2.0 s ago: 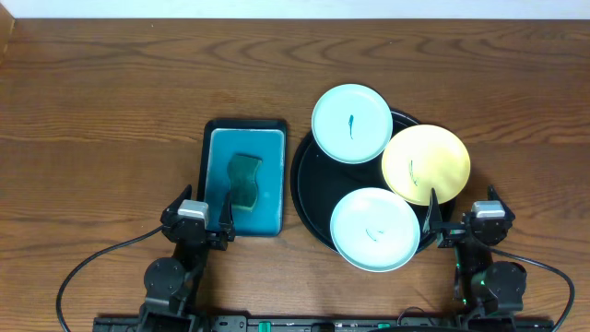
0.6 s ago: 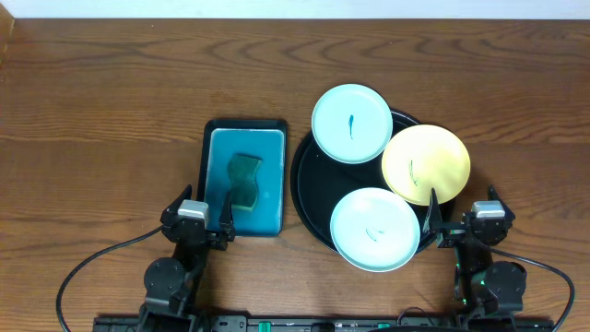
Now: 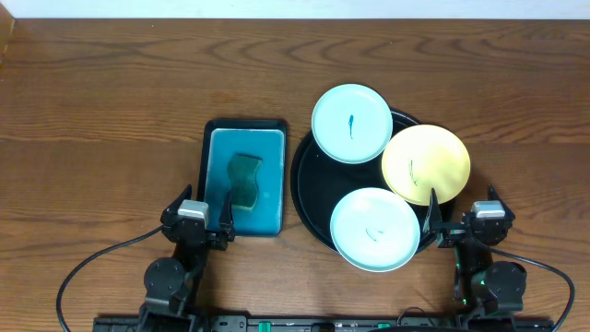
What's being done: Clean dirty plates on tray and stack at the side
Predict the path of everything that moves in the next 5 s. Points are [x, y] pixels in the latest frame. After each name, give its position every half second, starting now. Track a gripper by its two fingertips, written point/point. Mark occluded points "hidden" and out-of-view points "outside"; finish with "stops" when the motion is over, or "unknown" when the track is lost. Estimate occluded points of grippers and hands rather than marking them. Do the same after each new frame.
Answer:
robot's left gripper: [198, 182]/[235, 191] [198, 182]/[235, 191] [201, 187]/[237, 196] [196, 190]/[233, 197] [196, 196]/[233, 200] [196, 197]/[233, 201] [200, 177]/[237, 178] [220, 165]/[252, 164] [239, 174]/[261, 175] stops
robot's right gripper: [434, 190]/[486, 188] [434, 190]/[486, 188] [431, 191]/[482, 187] [433, 192]/[484, 189] [435, 189]/[486, 187] [426, 185]/[476, 180] [423, 183]/[472, 179] [418, 184]/[465, 182] stops

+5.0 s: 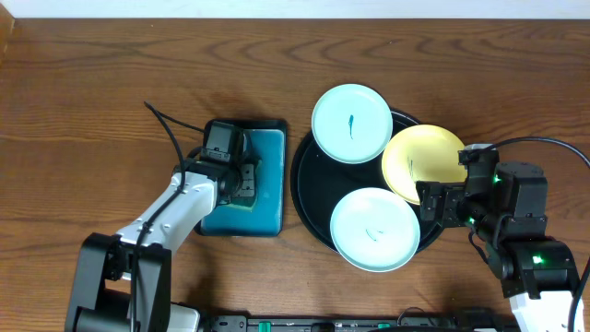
green and yellow sponge: [243, 182] [243, 182] [243, 182] [243, 180] [243, 179] [243, 181] [243, 179] [245, 171] [248, 163] [248, 158] [246, 155]
pale mint plate: [374, 230] [374, 230] [374, 230] [374, 230] [374, 230] [374, 230] [371, 226] [364, 217] [357, 207] [353, 202] [352, 202]
robot's left gripper: [238, 174]/[258, 174] [240, 172]/[258, 173] [251, 172]/[257, 172] [252, 172]/[255, 172] [247, 168]/[250, 168] [247, 169]/[250, 169] [247, 169]/[250, 169] [247, 169]/[250, 169] [250, 167]/[253, 167] [248, 128]/[251, 129] [247, 127]/[250, 127]
robot's right gripper: [419, 184]/[463, 182] [419, 184]/[463, 182] [420, 184]/[462, 182] [420, 184]/[462, 182] [420, 187]/[461, 185] [407, 198]/[450, 197] [405, 211]/[428, 213] [408, 217]/[409, 217] [399, 198]/[399, 198] [388, 196]/[388, 196] [389, 195]/[389, 195]

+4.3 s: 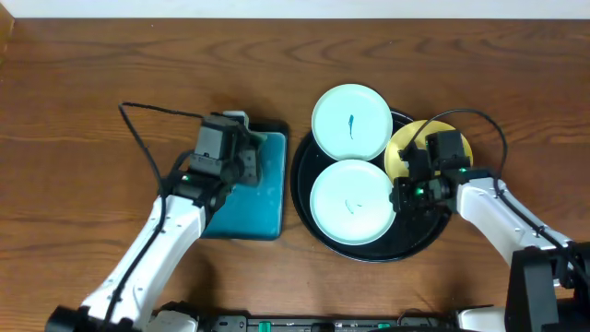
green and yellow sponge: [249, 159] [247, 156] [245, 153] [244, 152] [245, 152] [247, 154] [253, 164] [258, 174] [267, 183] [291, 184] [314, 185]
robot's left gripper: [253, 145]/[256, 146] [253, 128]/[256, 128] [238, 129]/[241, 129] [243, 141]/[244, 141] [244, 141]/[245, 140] [246, 141]/[247, 141] [246, 141]/[247, 141] [264, 163]/[266, 162] [271, 172]/[274, 172] [276, 170]/[279, 170] [297, 157]/[299, 158]

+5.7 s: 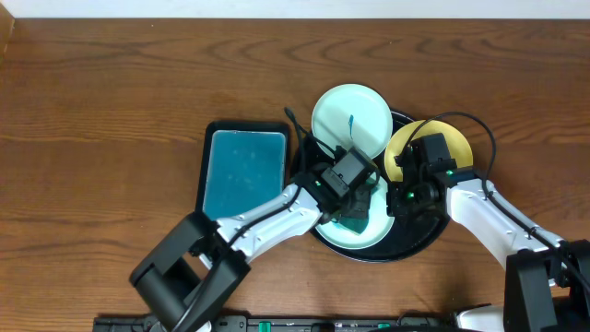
green and yellow sponge: [356, 207] [340, 196] [336, 196] [347, 204] [317, 189] [277, 183] [253, 180] stops
pale mint plate: [353, 207] [348, 204] [347, 205] [347, 205] [345, 205] [345, 205] [346, 206] [346, 206] [351, 200] [364, 187] [373, 177]
robot's left gripper: [369, 199]/[371, 200] [346, 188]/[349, 189] [345, 188]/[347, 188] [358, 198]/[361, 198] [330, 171]/[332, 171] [267, 156]/[270, 156] [261, 166]/[264, 166] [255, 169]/[268, 170] [262, 174]/[264, 174] stops
robot's right gripper: [391, 205]/[391, 205] [388, 206]/[388, 206] [387, 206]/[387, 206] [387, 206]/[387, 206] [386, 206]/[389, 206] [384, 207]/[389, 207] [384, 207]/[384, 207] [384, 207]/[384, 207] [384, 207]/[384, 207] [395, 192]/[395, 192] [416, 178]/[416, 178]

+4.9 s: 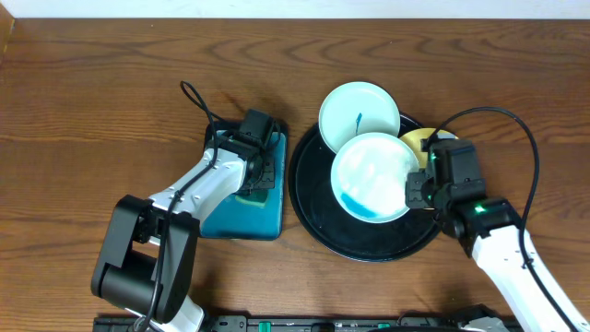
pale mint plate: [375, 177] [362, 179] [346, 183] [354, 161] [364, 157] [415, 138] [459, 135] [481, 152] [498, 165] stops
robot's right gripper: [418, 177]/[418, 177] [399, 168]/[399, 168] [378, 165]/[378, 165] [383, 147]/[383, 147] [397, 145]/[397, 145] [444, 141]/[444, 141] [544, 179]/[544, 179] [543, 212]/[543, 212] [505, 170]/[515, 183] [473, 166]/[487, 177] [472, 173]/[480, 178]

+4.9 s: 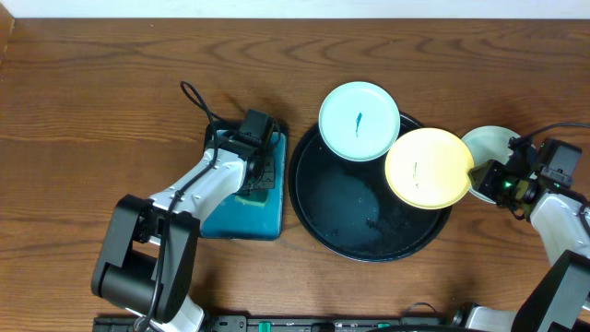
green and yellow sponge: [254, 183] [254, 183] [254, 183] [254, 183] [254, 173] [250, 155] [246, 143] [247, 152] [251, 159] [256, 166] [259, 172]
yellow plate: [430, 169] [428, 165] [421, 168] [390, 187] [359, 201] [363, 200] stops
robot's left gripper: [263, 174]/[265, 174] [263, 174]/[265, 174] [263, 174]/[265, 174] [263, 174]/[265, 174] [262, 163]/[265, 163] [267, 137]/[269, 137] [250, 134]/[252, 133] [246, 141]/[248, 142] stops
robot's right gripper: [471, 172]/[479, 177] [464, 173]/[471, 176] [463, 178]/[463, 178] [425, 190]/[425, 190] [397, 192]/[397, 192] [405, 191]/[405, 191] stops

